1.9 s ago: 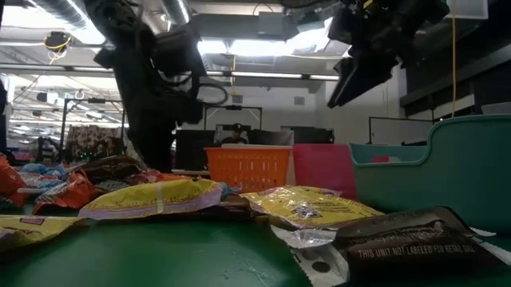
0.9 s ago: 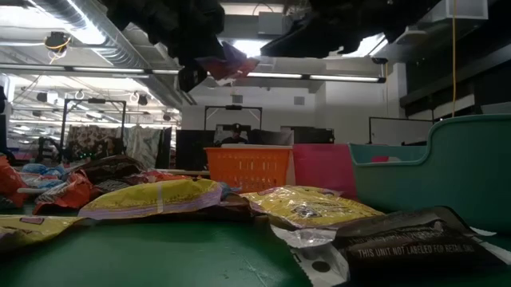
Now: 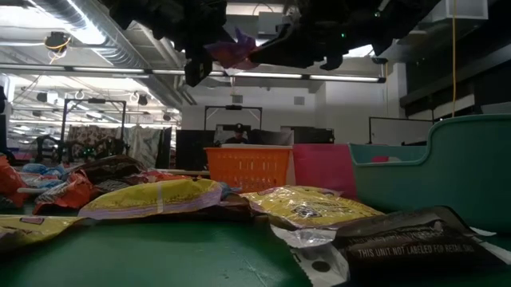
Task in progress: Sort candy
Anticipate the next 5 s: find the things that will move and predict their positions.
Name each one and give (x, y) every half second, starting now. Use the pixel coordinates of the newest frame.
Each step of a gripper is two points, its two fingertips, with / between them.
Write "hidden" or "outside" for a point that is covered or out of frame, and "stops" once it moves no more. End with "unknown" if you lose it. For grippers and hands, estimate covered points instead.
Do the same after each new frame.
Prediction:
purple and red wrapped candy: (233, 52) (246, 63) (329, 116) hidden hidden hidden hidden hidden hidden hidden hidden
blue lollipop: (38, 170) (38, 170) (38, 170) (38, 170) (38, 170) (38, 170) (38, 170) (38, 170) (39, 170) (41, 168) (97, 122)
robot's left gripper: (244, 57)/(244, 57) (245, 71)/(247, 64) (239, 83)/(244, 77) (227, 99)/(233, 95) (196, 127)/(201, 125) (109, 141)/(113, 136) (42, 134)/(42, 129) outside (7, 192)/outside (1, 187)/(0, 186) (89, 140)/(89, 140)
robot's right gripper: (252, 57)/(250, 56) (266, 65)/(266, 65) (334, 111)/(334, 111) (337, 119)/(336, 119) (346, 117)/(339, 119) (347, 117)/(338, 119) (347, 117)/(338, 119) (347, 117)/(338, 119) (347, 117)/(338, 119) (347, 117)/(338, 119) (334, 108)/(326, 111)

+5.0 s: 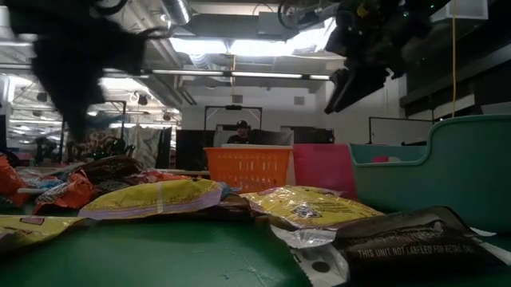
blue lollipop: (97, 122) (215, 80) (247, 66) (257, 56) (257, 53) (257, 51) (257, 50) (275, 48) (322, 88) hidden hidden
robot's left gripper: (89, 140)/(89, 140) (219, 97)/(219, 96) (259, 85)/(259, 85) (260, 77)/(260, 77) (262, 74)/(262, 74) (264, 69)/(264, 69) (264, 69)/(264, 69) (261, 71)/(267, 66) (255, 78)/(262, 75) (241, 82)/(248, 79) (208, 84)/(215, 82)
robot's right gripper: (334, 108)/(326, 111) (297, 55)/(290, 60) (275, 41)/(270, 52) (265, 42)/(263, 53) (263, 37)/(262, 47) (263, 38)/(262, 44) (262, 41)/(262, 41) (273, 44)/(273, 44) (323, 84)/(323, 84) (349, 107)/(349, 107) (350, 109)/(351, 110)

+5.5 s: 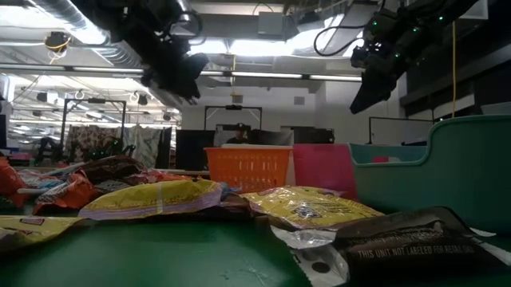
yellow and red candy packet: hidden hidden hidden hidden hidden (181, 127) (211, 107) (239, 107) (245, 128) hidden hidden
robot's left gripper: (190, 96)/(198, 96) (157, 118)/(171, 117) (144, 146)/(160, 145) (136, 176)/(150, 177) (143, 177)/(146, 177) (165, 149)/(165, 149) (223, 96)/(223, 96) (246, 108)/(246, 108) (248, 119)/(253, 116) (252, 110)/(258, 104) (268, 57)/(265, 43)
robot's right gripper: (351, 108)/(352, 111) (351, 108)/(352, 111) (351, 108)/(352, 111) (351, 108)/(352, 111) (351, 108)/(352, 111) (351, 108)/(352, 111) (350, 107)/(351, 110) (341, 99)/(342, 103) stops

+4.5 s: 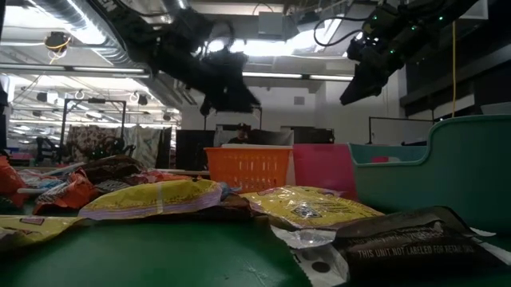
yellow candy packet with purple edge: (155, 199) (155, 199) (155, 199) (155, 199) (156, 206) (190, 157) (230, 101) (259, 102) (248, 116) hidden hidden
robot's left gripper: (254, 106)/(260, 100) (267, 56)/(264, 41) (229, 57)/(216, 40) (189, 125)/(162, 117) (164, 213)/(132, 220) (155, 214)/(154, 214) (224, 96)/(224, 96) (264, 101)/(264, 101) (247, 115)/(247, 115) stops
robot's right gripper: (341, 99)/(342, 102) (341, 99)/(342, 103) (341, 99)/(342, 103) (342, 100)/(343, 104) (344, 101)/(345, 105) (344, 101)/(345, 105) (344, 101)/(345, 105) (343, 98)/(343, 102) (338, 87)/(337, 94) (323, 28)/(316, 39) outside

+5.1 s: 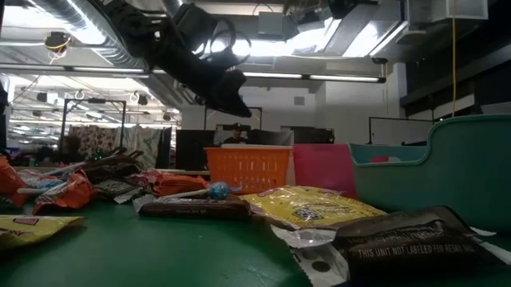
yellow candy packet: (310, 207) (310, 207) (310, 207) (310, 207) (308, 190) (300, 159) (283, 93) (266, 100) (264, 117) hidden hidden
robot's left gripper: (246, 113)/(250, 113) (254, 110)/(258, 110) (257, 109)/(260, 109) (257, 108)/(261, 108) (257, 108)/(261, 108) (253, 94)/(256, 94) (207, 53)/(206, 49) (146, 42)/(139, 30) (136, 42)/(129, 29) (129, 73)/(121, 61) (126, 137)/(114, 127)
robot's right gripper: outside (311, 44)/(296, 60) (325, 96)/(303, 110) (318, 174)/(297, 178) (311, 204)/(298, 204) (293, 160)/(292, 160) (280, 75)/(280, 75) (264, 96)/(264, 96) (265, 114)/(265, 113) (265, 114)/(264, 113) (292, 74)/(290, 75)

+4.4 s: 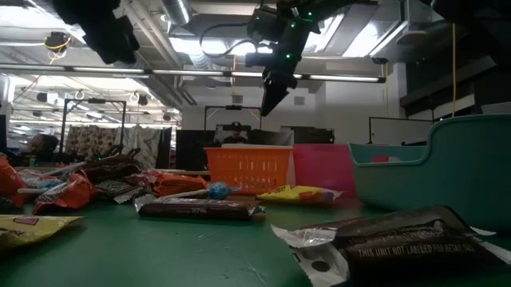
brown wrapped chocolate bar: (109, 168) (109, 169) (110, 170) (110, 171) (159, 131) (209, 93) (262, 57) (288, 18) (291, 8) (316, 19) (347, 32)
robot's left gripper: (131, 62)/(124, 50) (126, 124)/(113, 110) (126, 175)/(114, 173) (126, 175)/(120, 174) (150, 150)/(148, 148) (236, 93)/(237, 91) (275, 61)/(278, 58) (298, 14)/(301, 10) (301, 5)/(303, 1) (302, 2)/outside (301, 4)/outside
robot's right gripper: (264, 114)/(264, 113) (285, 83)/(284, 84) (323, 72)/(318, 77) (340, 100)/(336, 104) (323, 85)/(317, 92) (320, 65)/(311, 73) (320, 48)/(308, 58) (296, 36)/(289, 45) (294, 9)/(284, 22) (290, 4)/(281, 15) (291, 13)/(288, 18)

